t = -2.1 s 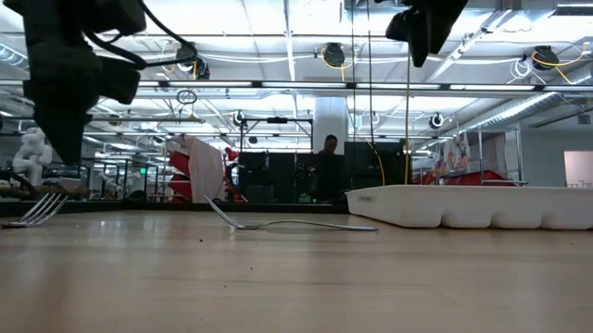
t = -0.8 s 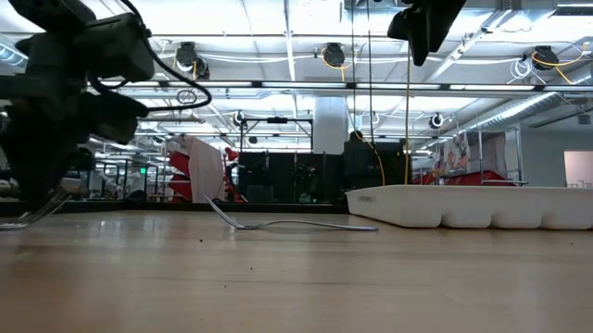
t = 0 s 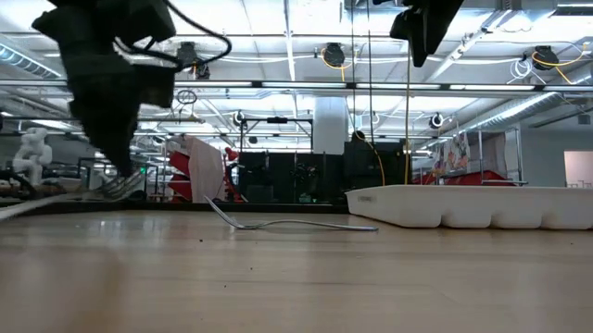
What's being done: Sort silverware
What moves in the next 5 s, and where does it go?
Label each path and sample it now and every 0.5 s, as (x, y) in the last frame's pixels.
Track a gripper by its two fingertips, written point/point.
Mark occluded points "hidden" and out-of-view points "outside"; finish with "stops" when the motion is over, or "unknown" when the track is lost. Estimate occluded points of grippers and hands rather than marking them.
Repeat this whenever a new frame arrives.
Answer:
silver fork: (63, 197) (214, 124) (330, 34) (410, 54) (452, 95) (460, 136) (467, 172) (470, 188) (467, 190) (468, 190) hidden
robot's left gripper: (125, 179)/(125, 179) (211, 95)/(211, 95) (292, 33)/(292, 32) (370, 53)/(370, 53) (422, 84)/(422, 84) (426, 130)/(426, 130) (440, 158)/(440, 158) (439, 172)/(439, 171) (439, 171)/(443, 167) (435, 165)/(443, 159) (438, 136)/(446, 124)
robot's right gripper: (430, 57)/(420, 68) (435, 33)/(427, 48) outside outside outside outside outside outside/(473, 14) outside/(468, 13) outside/(468, 13) outside/(471, 11)

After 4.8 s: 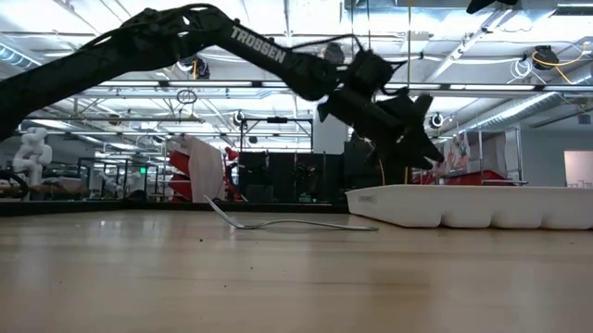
silver fork: (289, 221) (289, 221) (289, 221) (289, 221) (289, 221) (290, 221) (295, 220) (302, 219) (309, 218) (346, 136) (393, 57)
robot's left gripper: (435, 166)/(445, 159) (326, 86)/(330, 80) (201, 18)/(213, 12) (170, 129)/(190, 118) (178, 170)/(198, 155) (204, 206)/(224, 192) (211, 220)/(232, 206) (216, 230)/(236, 215) (232, 219)/(233, 218) (287, 132)/(288, 131) (330, 63)/(330, 63)
robot's right gripper: outside/(468, 13) outside/(469, 16) (439, 32)/(440, 45) (438, 25)/(438, 39) (438, 17)/(436, 32) (437, 17)/(436, 32) (437, 17)/(437, 32) (438, 17)/(437, 32) (438, 18)/(437, 33) (449, 18)/(447, 32) (468, 0)/(467, 16)

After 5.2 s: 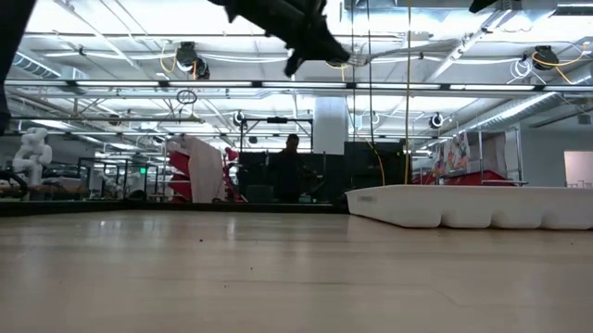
silver fork: (402, 51) (445, 85) (447, 154) (468, 152) (481, 146) (481, 145) (483, 140) (477, 137) (472, 133) (461, 163) (464, 189)
robot's left gripper: (346, 59)/(346, 59) (396, 74)/(396, 74) (400, 132)/(400, 132) (426, 122)/(426, 122) (432, 120)/(432, 120) (423, 127)/(423, 127) (425, 122)/(425, 122) (427, 111)/(427, 111) (410, 123)/(410, 122) (372, 109)/(375, 103) (367, 41)/(369, 31)
robot's right gripper: outside/(471, 12) outside/(472, 12) outside/(470, 14) outside/(469, 14) (477, 33)/(484, 39) (444, 98)/(448, 105) (432, 108)/(436, 115) (429, 123)/(430, 124) (432, 123)/(432, 123) (420, 144)/(420, 144) (445, 176)/(445, 176)

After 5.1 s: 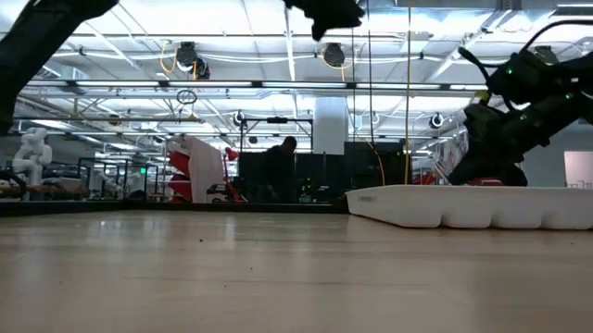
robot's left gripper: (363, 27)/(364, 17) outside outside outside outside outside outside (140, 9)/outside outside outside (101, 42)/(76, 26)
robot's right gripper: (448, 182)/(448, 182) (458, 200)/(459, 201) (429, 153)/(436, 167) outside outside outside outside outside (542, 17)/(500, 30) (467, 72)/(445, 81) (487, 38)/(458, 51)

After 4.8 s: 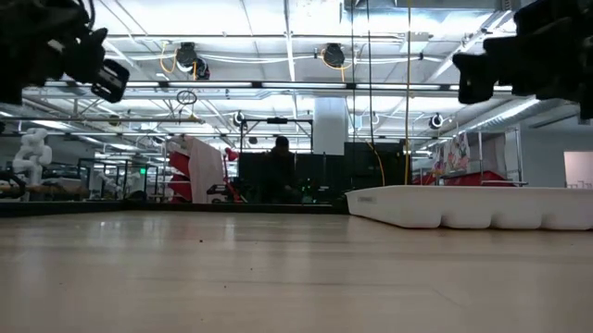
robot's left gripper: (104, 33)/(80, 15) (138, 66)/(123, 53) (163, 139)/(161, 131) (166, 95)/(158, 85) (174, 100)/(170, 91) (170, 120)/(166, 111) stops
robot's right gripper: (480, 45)/(452, 59) (497, 45)/(463, 57) (490, 61)/(459, 75) (490, 59)/(459, 71) (495, 54)/(462, 66) stops

